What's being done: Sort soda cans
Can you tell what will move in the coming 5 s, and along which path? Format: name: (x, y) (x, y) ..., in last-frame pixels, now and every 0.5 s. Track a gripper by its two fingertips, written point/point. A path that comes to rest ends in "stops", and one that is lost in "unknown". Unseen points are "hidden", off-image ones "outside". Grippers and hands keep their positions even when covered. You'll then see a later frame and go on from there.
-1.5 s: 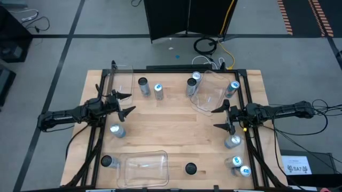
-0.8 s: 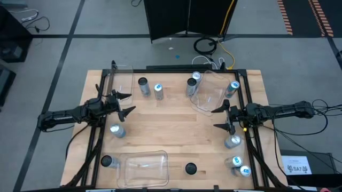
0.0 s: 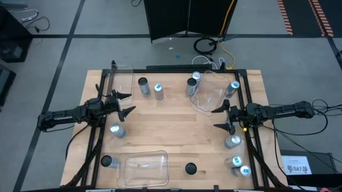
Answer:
robot's right gripper: (213, 125)/(211, 112) (213, 125)/(211, 112) (213, 125)/(211, 112) (213, 125)/(211, 112) (213, 125)/(211, 112) (213, 124)/(211, 112) (217, 117)/(216, 103) (227, 95)/(228, 84) (223, 71)/(233, 66) (221, 56)/(232, 54) (212, 64)/(222, 61)

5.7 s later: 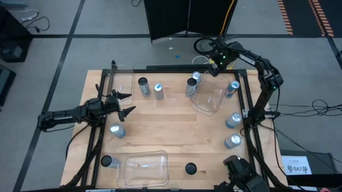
clear plastic bin: (209, 92) (209, 92) (209, 92) (208, 97) (207, 103) (206, 108) (205, 113) (203, 118) (203, 122) stops
robot's right gripper: (213, 75)/(220, 69) (214, 76)/(220, 69) (217, 76)/(217, 75) (218, 78)/(218, 78) (218, 82)/(218, 82) (211, 89)/(211, 89) (200, 94)/(200, 94) (199, 98)/(199, 98) (198, 100)/(198, 100) (198, 102)/(198, 99) (200, 91)/(200, 87)

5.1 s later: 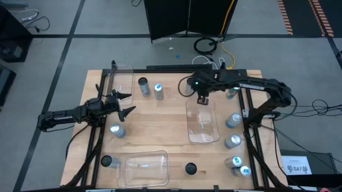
robot's left gripper: (132, 95)/(136, 107) (132, 95)/(136, 107) (132, 95)/(136, 107) (132, 95)/(136, 106) (132, 95)/(135, 103) (132, 95)/(135, 102) (130, 92)/(133, 99) (119, 79)/(124, 86) (97, 64)/(110, 67) (92, 66)/(107, 67) (98, 77)/(111, 77)
robot's right gripper: (198, 90)/(199, 87) (182, 92)/(184, 90) (185, 102)/(187, 99) (200, 116)/(201, 113) (209, 111)/(209, 108) (208, 112)/(209, 108) (208, 111)/(209, 108) (208, 110)/(209, 107) (208, 110)/(208, 107) (207, 111)/(207, 107) (204, 113)/(205, 110)

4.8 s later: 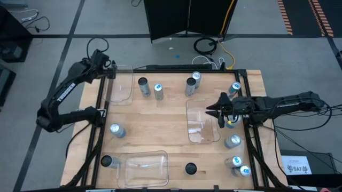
clear plastic bin: (120, 85) (120, 85) (120, 85) (120, 85) (119, 85) (118, 84) (114, 82) (110, 79) (109, 80) (107, 84) (109, 80)
robot's left gripper: (95, 72)/(109, 73) (101, 82)/(112, 82) (104, 88)/(114, 88) (107, 89)/(110, 89) (108, 90)/(108, 90) (105, 87)/(105, 87) (101, 88)/(101, 88) (99, 84)/(99, 84) (100, 87)/(100, 87) (100, 86)/(100, 86) (103, 82)/(103, 82)

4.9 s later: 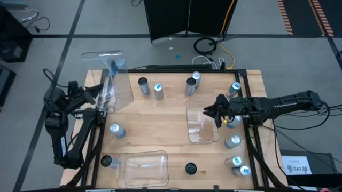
clear plastic bin: (109, 82) (111, 74) (114, 68) (122, 70) (135, 78) (152, 91) (167, 104) (171, 111) (170, 115) (169, 119) (170, 122)
robot's left gripper: (102, 83)/(102, 83) (102, 77)/(102, 77) (103, 69)/(103, 69) (116, 73)/(116, 73) (125, 79)/(125, 79) (143, 91)/(143, 91) (157, 106)/(157, 106) (158, 117)/(158, 117) (154, 121)/(154, 121) (155, 126)/(155, 126) (156, 127)/(158, 127)

